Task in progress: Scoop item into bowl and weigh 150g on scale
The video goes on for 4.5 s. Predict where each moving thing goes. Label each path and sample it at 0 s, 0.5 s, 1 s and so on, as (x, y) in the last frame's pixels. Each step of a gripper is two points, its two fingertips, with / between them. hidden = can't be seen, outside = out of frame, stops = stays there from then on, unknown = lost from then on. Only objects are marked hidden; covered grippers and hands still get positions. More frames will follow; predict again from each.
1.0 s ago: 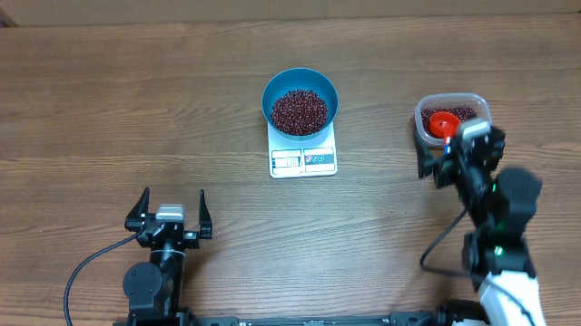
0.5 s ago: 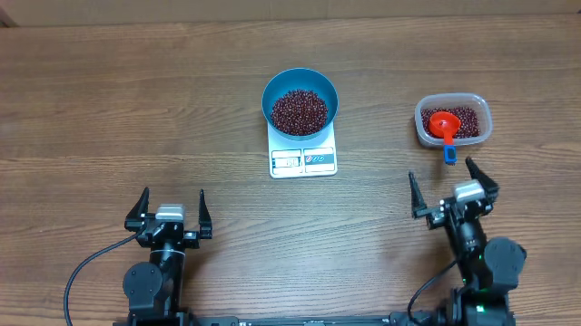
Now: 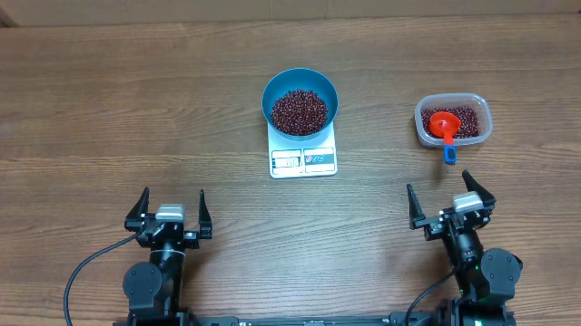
robot's right gripper: (409, 186)/(459, 172) (416, 184)/(467, 177) stops

